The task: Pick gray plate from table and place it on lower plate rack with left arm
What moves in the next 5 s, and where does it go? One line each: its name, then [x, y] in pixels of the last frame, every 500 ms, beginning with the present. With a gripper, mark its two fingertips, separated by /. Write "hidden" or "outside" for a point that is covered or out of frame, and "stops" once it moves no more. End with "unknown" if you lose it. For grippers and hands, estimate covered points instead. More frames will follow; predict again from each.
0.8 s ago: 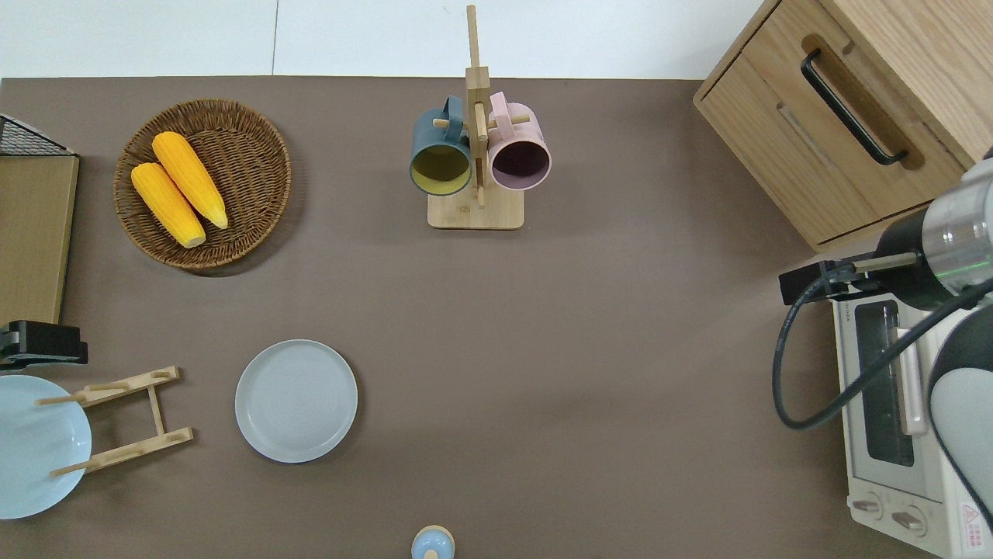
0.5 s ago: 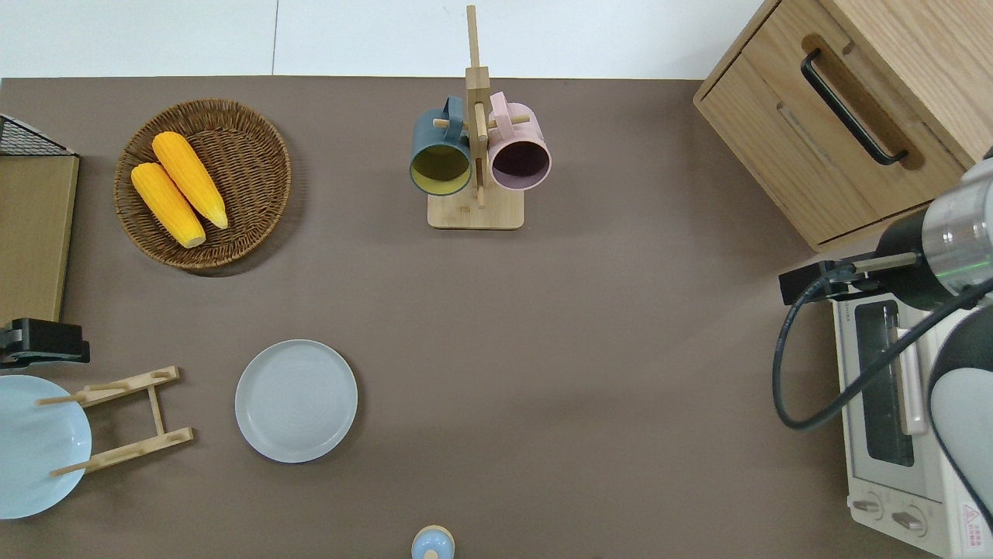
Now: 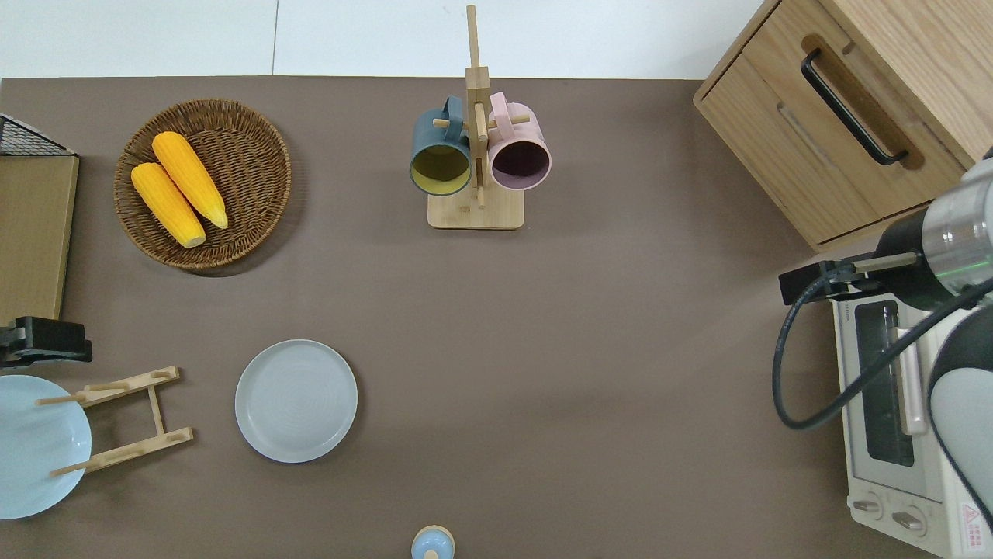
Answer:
gray plate: [296, 401] [296, 401] [296, 401] [296, 401] [296, 401] [296, 401] [296, 401] [300, 399] [299, 386] [283, 364] [226, 361]
robot's left gripper: [85, 353]/outside [109, 355]/[23, 374] [176, 354]/[104, 370] [231, 373]/[168, 388] [247, 396]/[187, 411] [265, 401]/[208, 418] [268, 400]/[224, 415] [252, 404]/[247, 406] [249, 403]/[248, 403] [225, 376]/[224, 377] [167, 375]/[166, 375]

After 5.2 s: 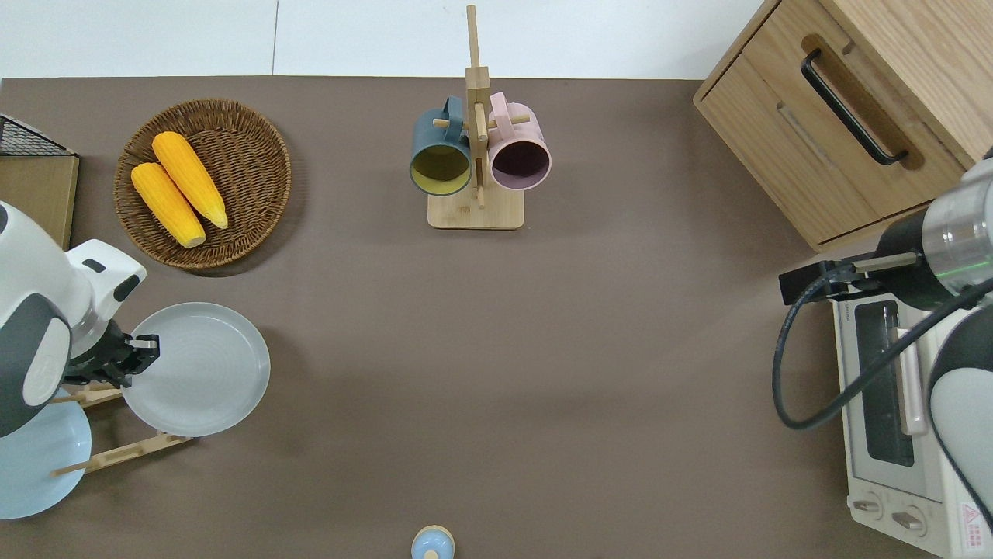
gray plate: [196, 368] [129, 401] [93, 421] [91, 430] [97, 429] [111, 424] stops
robot's left gripper: [130, 381]/[129, 382] [55, 406]/[53, 406] [16, 421]/[14, 421] [23, 427]/[21, 427] [31, 423]/[29, 424] [55, 421]/[19, 423] [113, 406]/[26, 413] [156, 371]/[71, 388] [144, 352]/[61, 381] [96, 357]/[16, 377] [93, 335]/[13, 355]

